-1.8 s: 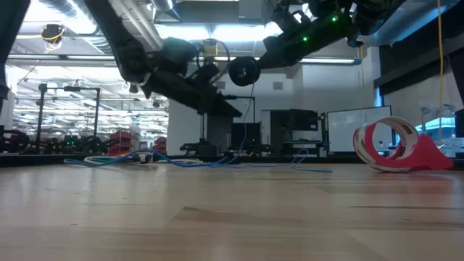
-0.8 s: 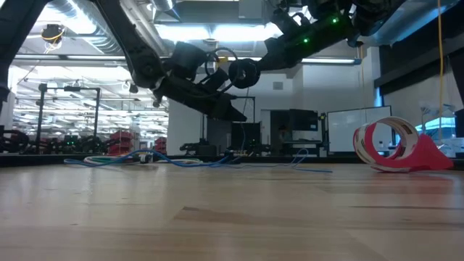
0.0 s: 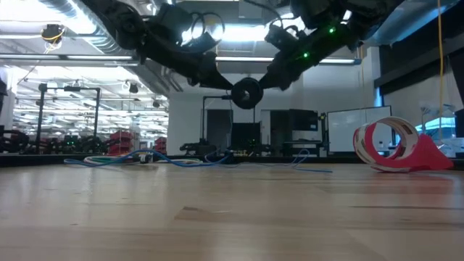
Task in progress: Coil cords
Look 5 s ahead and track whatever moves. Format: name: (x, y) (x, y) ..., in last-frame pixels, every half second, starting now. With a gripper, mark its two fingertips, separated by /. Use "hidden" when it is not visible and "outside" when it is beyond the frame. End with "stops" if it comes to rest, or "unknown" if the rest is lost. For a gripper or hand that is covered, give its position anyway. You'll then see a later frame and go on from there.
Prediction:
black spool: (246, 93) (248, 98) (250, 91) (250, 84) (251, 85) (250, 84) (250, 92) (249, 99) (236, 70) (247, 34) (260, 9)
thin blue cord: (244, 154) (246, 154) (255, 154) (254, 155) (254, 156) (252, 155) (246, 153) (242, 147) (245, 143) (251, 134) (258, 123)
robot's left gripper: (231, 86)/(231, 86) (243, 70)/(243, 70) (227, 94)/(228, 94) (241, 140)/(246, 141) (245, 143)/(249, 145) (246, 139)/(246, 139) (230, 105)/(230, 105) (244, 83)/(244, 83) (253, 80)/(253, 80) (253, 84)/(253, 84) (251, 87)/(251, 87)
robot's right gripper: (256, 89)/(256, 89) (257, 94)/(257, 94) (259, 87)/(259, 87) (259, 80)/(259, 80) (259, 80)/(259, 80) (257, 79)/(257, 79) (258, 87)/(258, 87) (259, 99)/(259, 99) (244, 70)/(244, 70) (257, 34)/(257, 34) (271, 7)/(271, 7)

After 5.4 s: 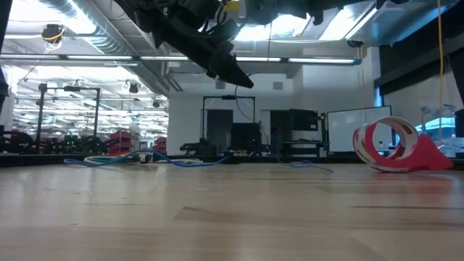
black spool: (262, 9) (262, 10) (262, 11) (261, 11) (263, 25) (258, 60) (250, 69) (241, 72) stops
thin blue cord: (260, 123) (260, 124) (261, 125) (261, 125) (253, 129) (254, 132) (257, 134) (260, 135) (245, 148) (241, 151) (241, 151)
robot's left gripper: (252, 86)/(252, 86) (249, 68)/(251, 67) (268, 70)/(270, 68) (271, 63)/(271, 62) (249, 75)/(249, 75) (236, 57)/(236, 57) (238, 60)/(238, 60) (248, 48)/(248, 48) (259, 59)/(259, 59) (218, 94)/(219, 95) (221, 112)/(223, 114)
robot's right gripper: (272, 9)/(272, 9) (272, 12)/(272, 12) (271, 12)/(272, 12) (271, 11)/(271, 12) (271, 18)/(271, 18) (268, 57)/(268, 57) (255, 77)/(255, 77) (251, 75)/(251, 75) (248, 69)/(248, 69) stops

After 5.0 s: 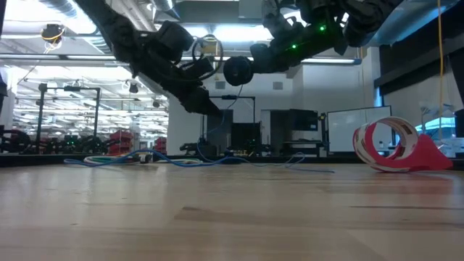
black spool: (238, 70) (238, 70) (237, 74) (234, 86) (233, 79) (233, 74) (233, 71) (231, 69) (230, 63) (230, 61) (229, 69)
thin blue cord: (241, 151) (241, 151) (244, 149) (241, 141) (248, 142) (254, 142) (249, 144) (244, 145) stops
robot's left gripper: (221, 112)/(223, 114) (226, 115)/(228, 118) (217, 107)/(217, 107) (216, 73)/(216, 73) (235, 51)/(235, 51) (246, 53)/(246, 53) (242, 60)/(245, 59) (243, 57)/(247, 58) (234, 64)/(237, 69) (229, 71)/(232, 75) (232, 54)/(236, 56)
robot's right gripper: (249, 71)/(249, 71) (248, 71)/(249, 71) (247, 73)/(247, 73) (246, 88)/(246, 88) (241, 90)/(241, 90) (237, 85)/(237, 85) (235, 83)/(235, 83) (234, 79)/(234, 79) (234, 76)/(234, 76) (231, 72)/(232, 72) (234, 86)/(234, 86)

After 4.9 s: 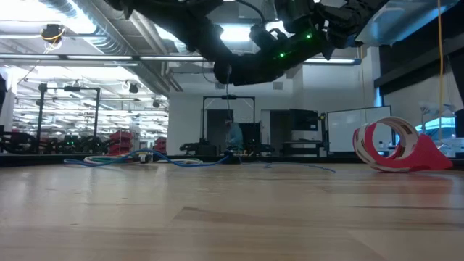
black spool: (229, 70) (227, 67) (225, 64) (224, 70) (225, 67) (223, 66) (222, 65) (222, 59) (222, 58) (224, 44) (239, 23)
thin blue cord: (243, 146) (245, 146) (247, 146) (241, 146) (240, 145) (238, 143) (236, 140) (236, 139) (236, 138) (235, 137) (234, 135)
robot's left gripper: (231, 57)/(235, 60) (237, 59)/(241, 60) (241, 43)/(251, 41) (232, 59)/(241, 58) (237, 52)/(242, 58) (228, 62)/(229, 71) (220, 32)/(223, 37) (212, 74)/(217, 75) (226, 105)/(233, 108) (227, 108)/(228, 108) (218, 121)/(218, 121)
robot's right gripper: (234, 83)/(234, 83) (232, 86)/(232, 86) (230, 80)/(230, 80) (229, 82)/(230, 82) (230, 82)/(230, 82) (230, 83)/(230, 83) (229, 81)/(229, 81) (228, 75)/(228, 75) (228, 75)/(228, 75) (228, 72)/(228, 72) (243, 35)/(243, 35)

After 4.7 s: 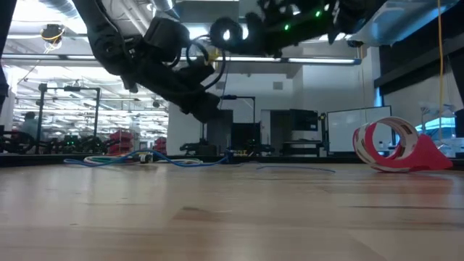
black spool: (226, 34) (247, 15) (254, 62) (248, 86) (242, 82) (237, 77) (232, 73) (230, 70) stops
thin blue cord: (235, 136) (234, 133) (227, 132) (214, 127) (223, 129) (232, 130) (237, 131) (228, 132) (217, 134) (215, 134) (212, 135)
robot's left gripper: (223, 116)/(223, 116) (216, 124)/(216, 124) (211, 92)/(211, 92) (197, 61)/(197, 61) (210, 38)/(210, 38) (238, 54)/(239, 54) (242, 76)/(242, 75) (230, 86)/(233, 87) (207, 81)/(208, 83) (219, 103)/(224, 102) (221, 118)/(222, 118)
robot's right gripper: (230, 52)/(230, 52) (251, 32)/(251, 32) (264, 78)/(265, 78) (259, 102)/(259, 102) (248, 109)/(248, 109) (238, 98)/(238, 98) (236, 85)/(236, 85) stops

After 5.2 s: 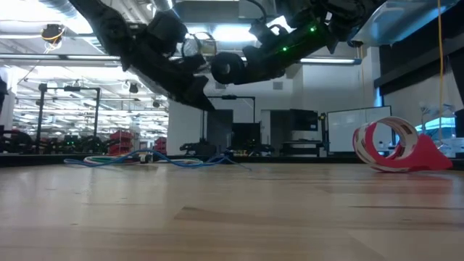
black spool: (227, 68) (227, 80) (226, 85) (224, 89) (223, 92) (223, 92) (223, 92) (223, 92) (223, 92) (223, 87) (223, 80)
thin blue cord: (210, 135) (204, 133) (202, 133) (200, 133) (199, 133) (199, 133) (202, 134) (205, 133) (209, 132) (235, 128) (261, 124)
robot's left gripper: (214, 111)/(215, 111) (205, 68)/(205, 67) (218, 55)/(218, 55) (231, 59)/(233, 56) (199, 56)/(202, 54) (186, 94)/(188, 91) (198, 99)/(198, 94) (199, 94)/(199, 88) (203, 83)/(203, 83) (225, 54)/(225, 53) (222, 84)/(222, 84)
robot's right gripper: (235, 83)/(235, 83) (235, 97)/(235, 97) (228, 107)/(228, 107) (228, 109)/(228, 109) (227, 109)/(227, 109) (227, 109)/(227, 109) (227, 108)/(227, 108) (226, 108)/(227, 108) (226, 108)/(226, 108) (219, 102)/(219, 102) (217, 97)/(217, 97)

